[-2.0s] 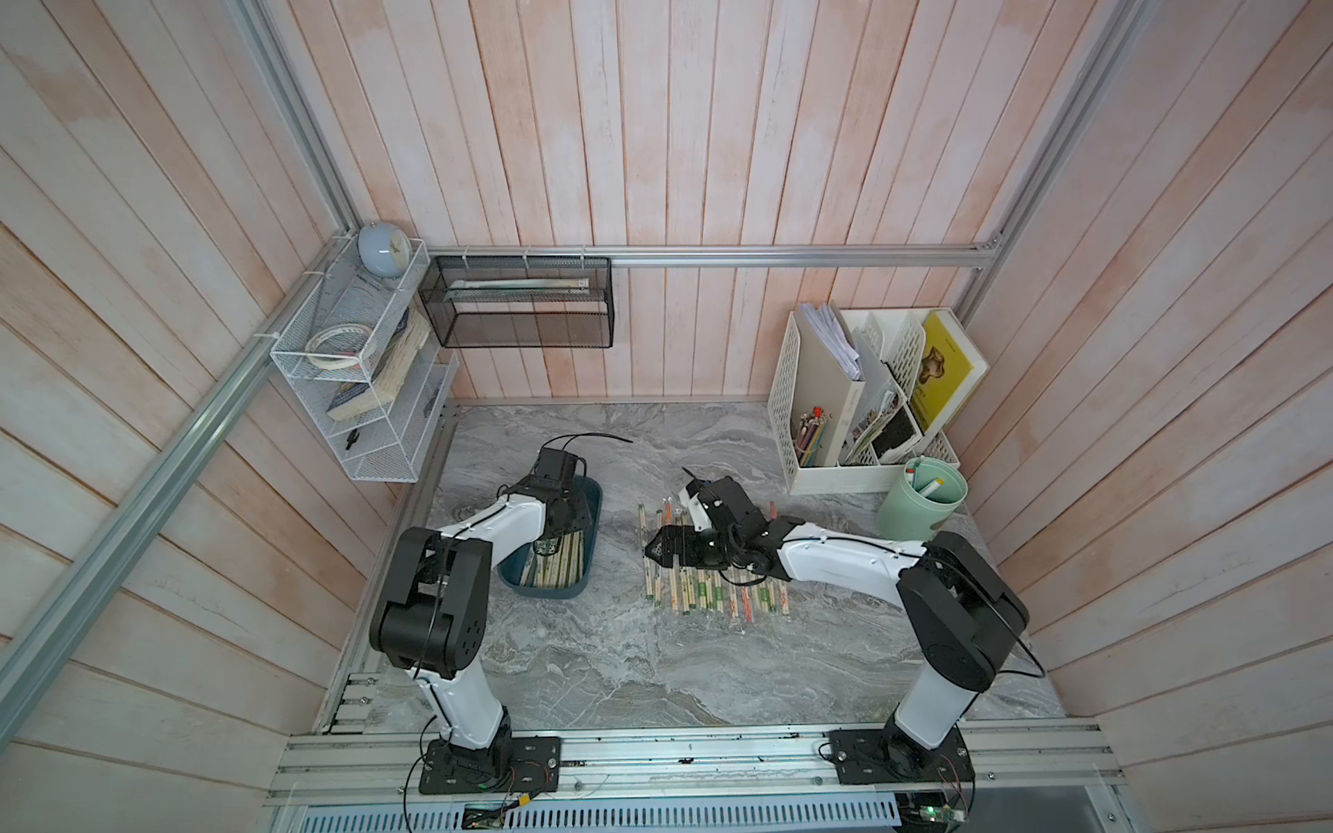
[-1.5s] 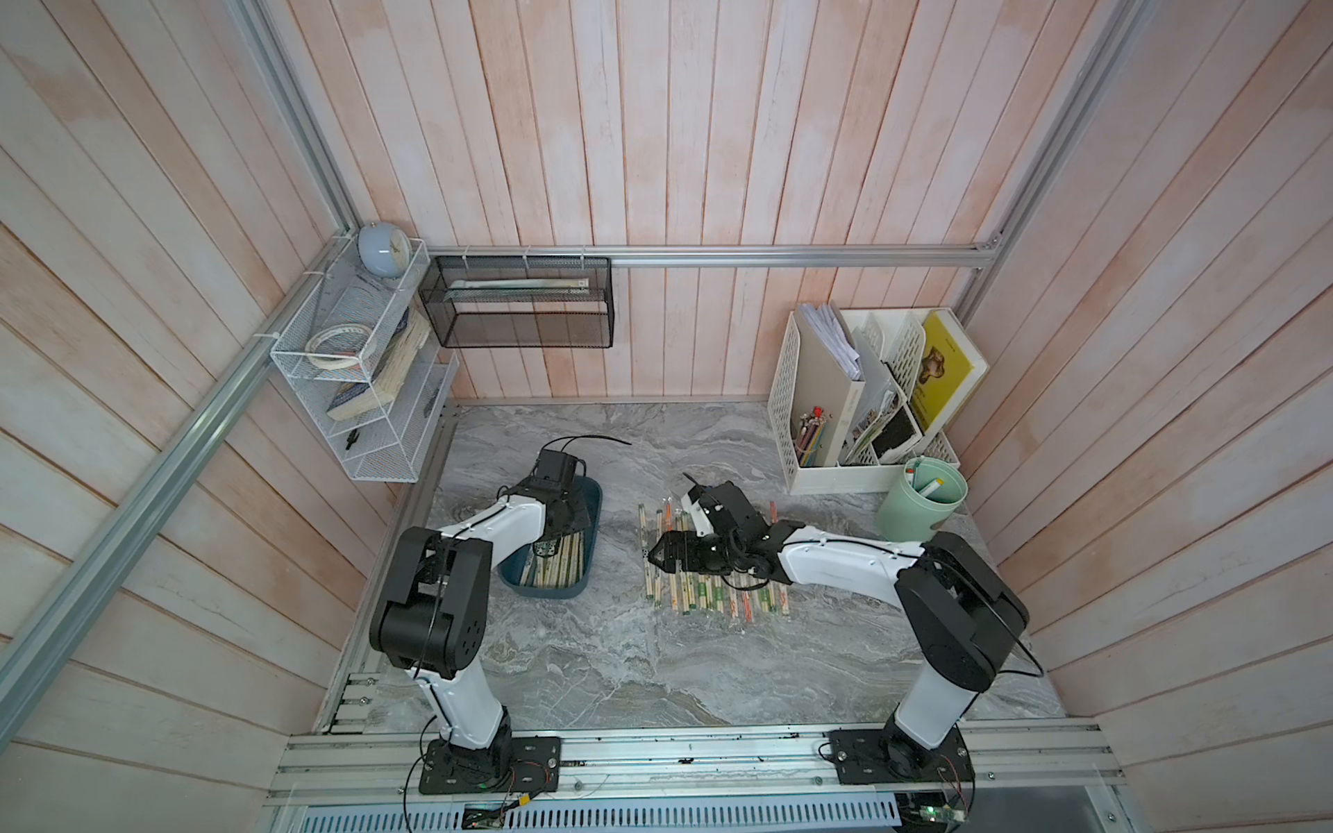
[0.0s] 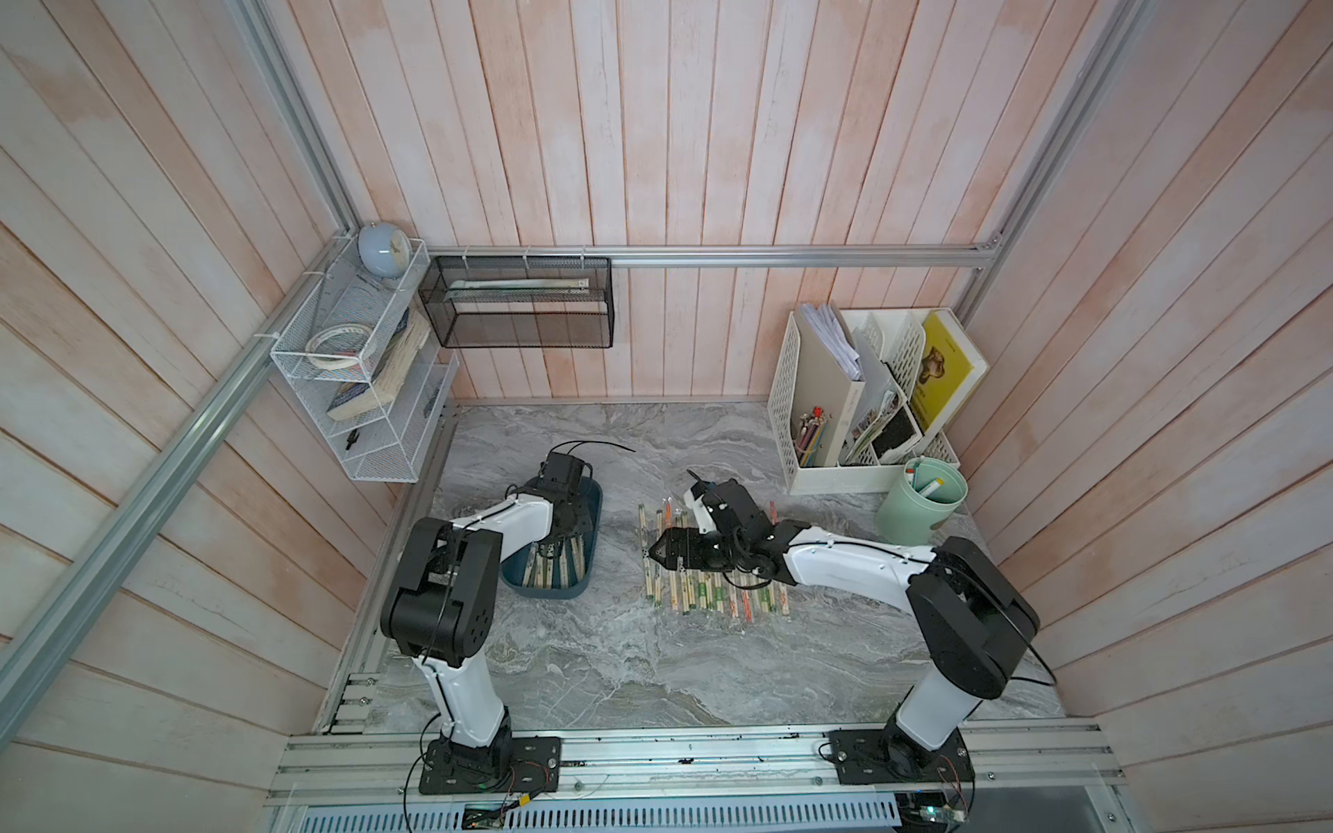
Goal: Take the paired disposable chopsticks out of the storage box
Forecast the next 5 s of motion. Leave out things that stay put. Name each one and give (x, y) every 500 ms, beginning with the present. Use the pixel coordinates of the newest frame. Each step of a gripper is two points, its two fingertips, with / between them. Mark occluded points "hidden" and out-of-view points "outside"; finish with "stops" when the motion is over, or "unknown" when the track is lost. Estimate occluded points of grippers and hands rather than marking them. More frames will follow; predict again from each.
robot's left gripper: (570, 526)/(571, 526) (560, 521)/(561, 521) (545, 501)/(546, 501) (547, 487)/(555, 485) (561, 519)/(571, 516) (563, 526)/(573, 524) (560, 527)/(569, 525) (557, 529)/(567, 527) (556, 535)/(565, 533) stops

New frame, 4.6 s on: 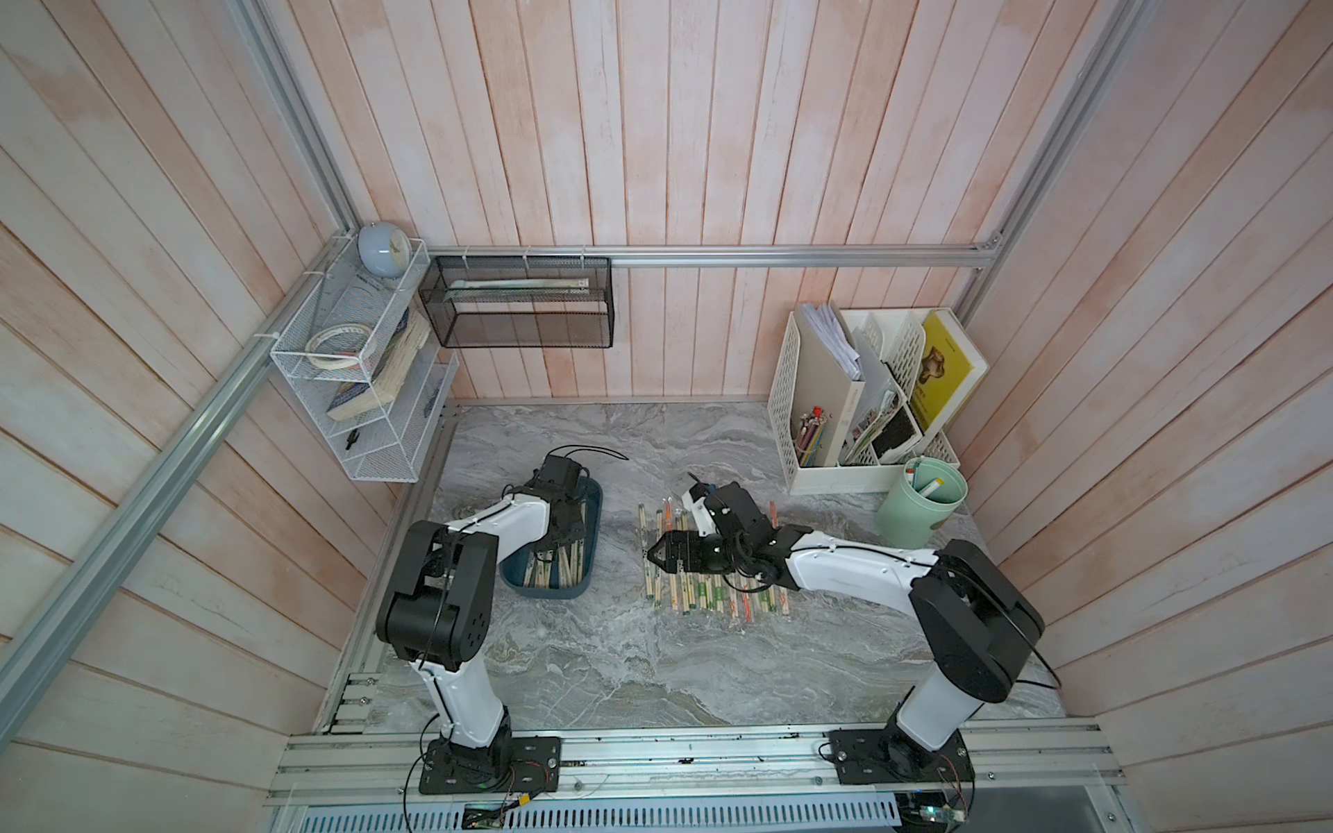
wrapped chopstick pair: (554, 541) (554, 541) (554, 514) (612, 512) (625, 533) (633, 546) stops
robot's left gripper: (558, 537)/(564, 535) (554, 534)/(556, 533) (548, 492)/(551, 492) (612, 496)/(615, 495) (626, 528)/(629, 528) (625, 535)/(640, 533) (610, 514)/(628, 512) (550, 510)/(568, 505) (553, 525)/(567, 521) stops
robot's right gripper: (649, 556)/(685, 558) (649, 556)/(685, 558) (649, 556)/(685, 558) (657, 561)/(695, 563) (670, 575)/(708, 578) (671, 574)/(709, 577) (673, 573)/(711, 575) (660, 558)/(697, 560) stops

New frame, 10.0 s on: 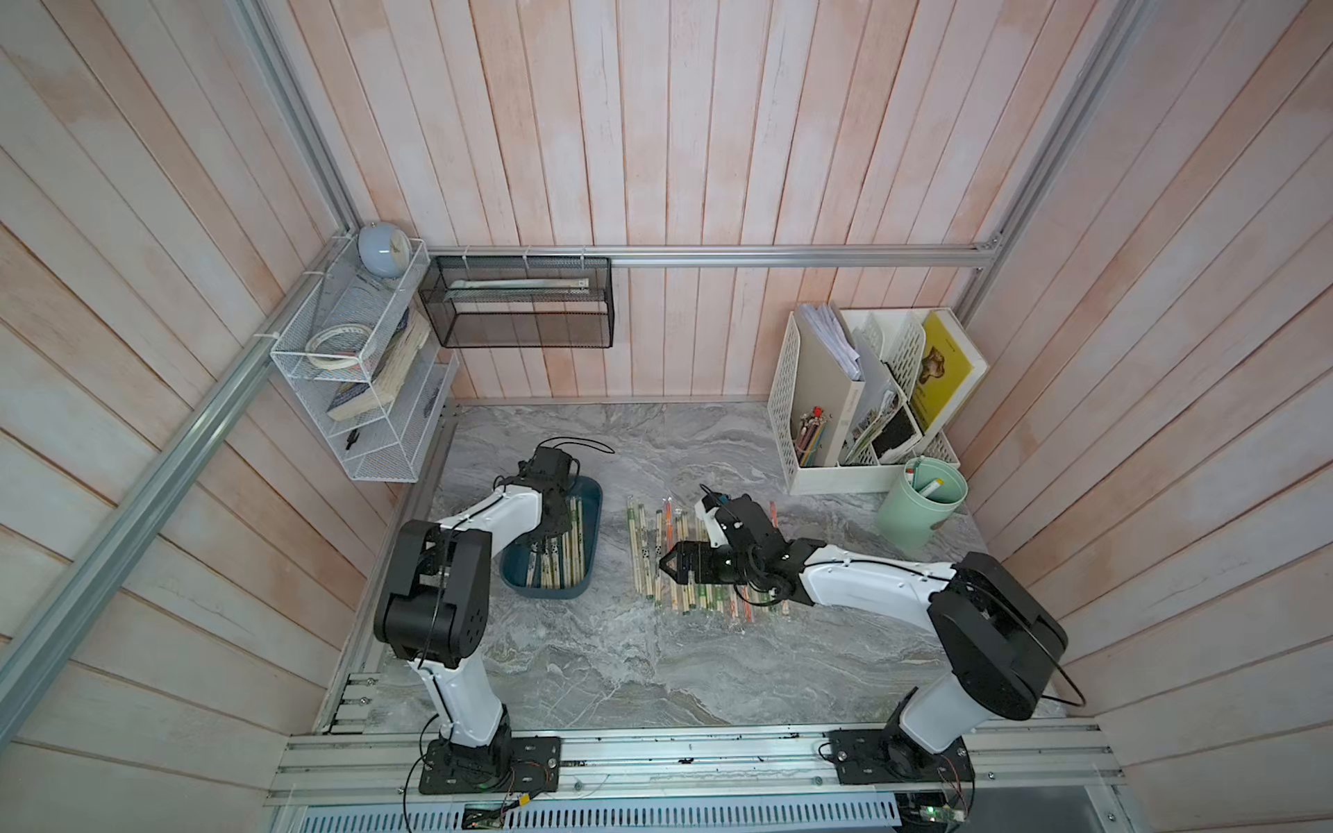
wrapped chopstick pair: (537, 544) (539, 543) (541, 538) (541, 522) (539, 496) (598, 514) (621, 541) stops
robot's left gripper: (534, 531)/(547, 528) (540, 533)/(547, 532) (540, 534)/(545, 533) (537, 517)/(541, 516) (544, 481)/(548, 480) (609, 498)/(613, 497) (616, 526)/(620, 525) (617, 527)/(631, 525) (593, 502)/(613, 498) (554, 503)/(571, 499) (560, 519)/(572, 516)

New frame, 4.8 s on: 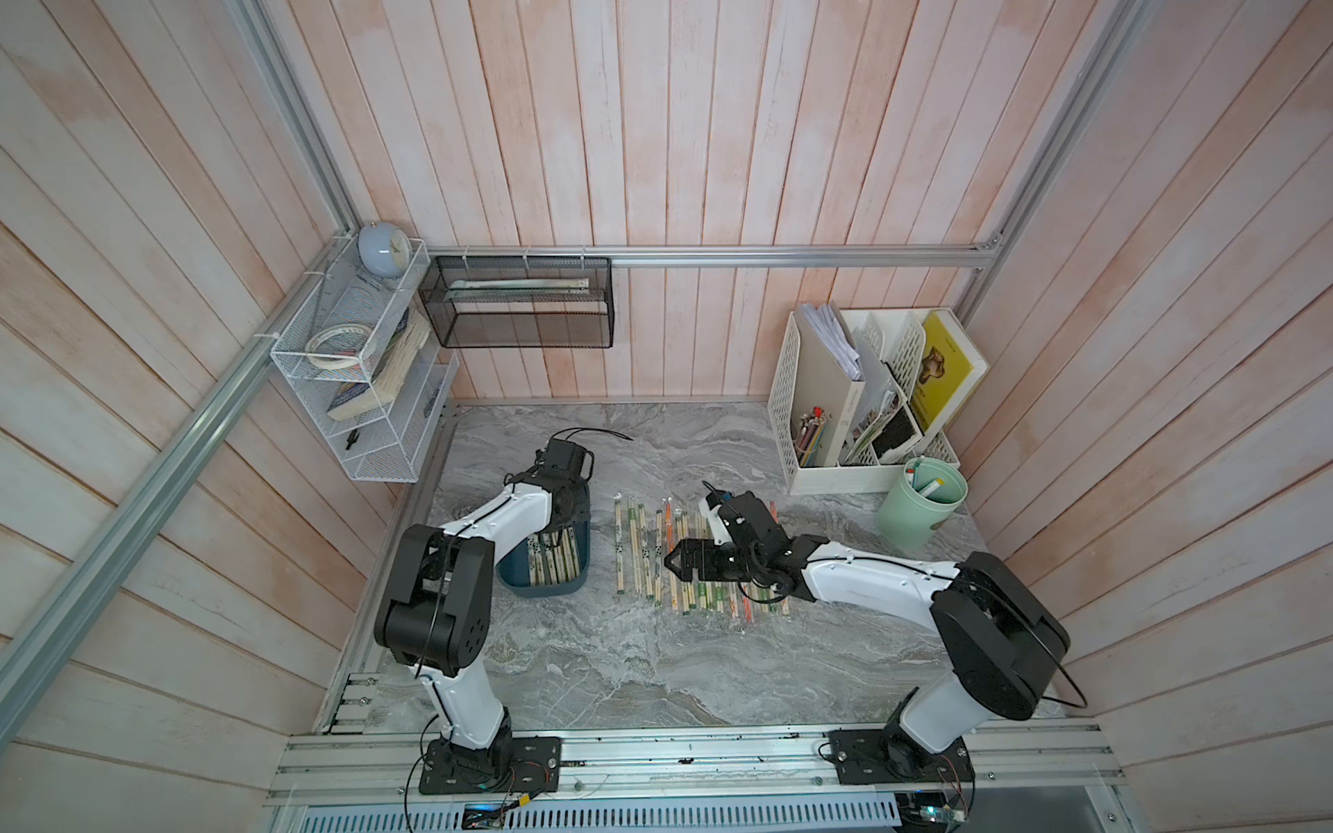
wrapped chopstick pair: (569, 537) (569, 537) (565, 534) (562, 530) (558, 527) (591, 507) (617, 506) (620, 530) (610, 541) stops
robot's left gripper: (559, 517)/(571, 513) (564, 520)/(574, 517) (568, 519)/(576, 517) (569, 521)/(571, 520) (554, 513)/(556, 512) (568, 480)/(570, 480) (622, 492)/(624, 492) (606, 513)/(608, 513) (605, 520)/(607, 520) (604, 518)/(615, 517) (604, 513)/(615, 512)

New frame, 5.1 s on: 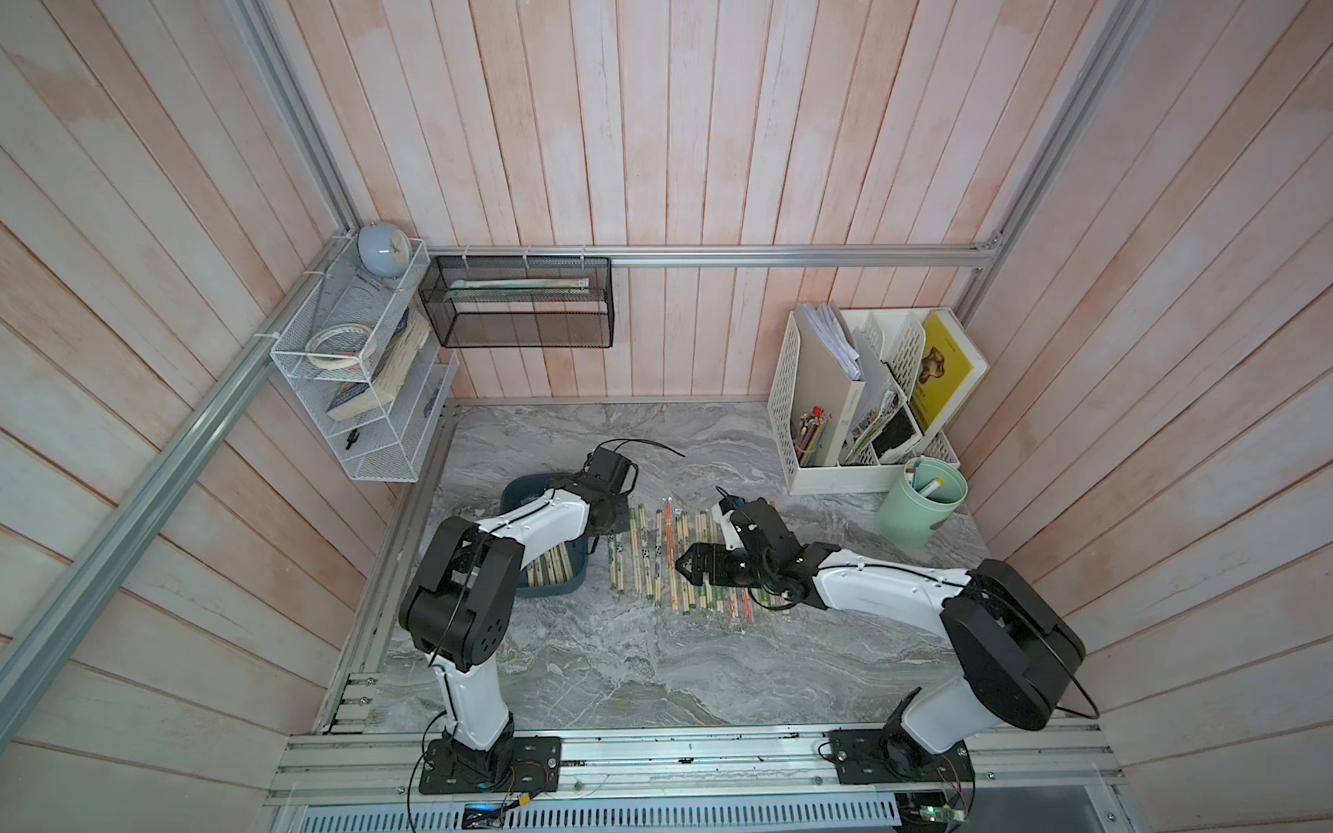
robot's left gripper: (602, 520)/(613, 519) (574, 526)/(585, 524) (538, 487)/(550, 483) (531, 516)/(539, 513) stops

